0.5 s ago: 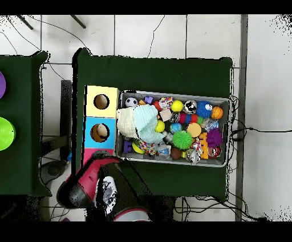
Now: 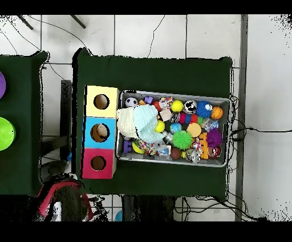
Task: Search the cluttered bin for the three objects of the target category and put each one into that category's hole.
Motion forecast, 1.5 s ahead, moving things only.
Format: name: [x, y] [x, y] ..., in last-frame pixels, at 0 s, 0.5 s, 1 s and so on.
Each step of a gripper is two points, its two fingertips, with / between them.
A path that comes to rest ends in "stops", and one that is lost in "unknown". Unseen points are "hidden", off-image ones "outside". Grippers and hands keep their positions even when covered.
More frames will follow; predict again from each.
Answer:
gripper: [103, 207]/[99, 198] [79, 229]/[75, 220] outside/[54, 235] outside

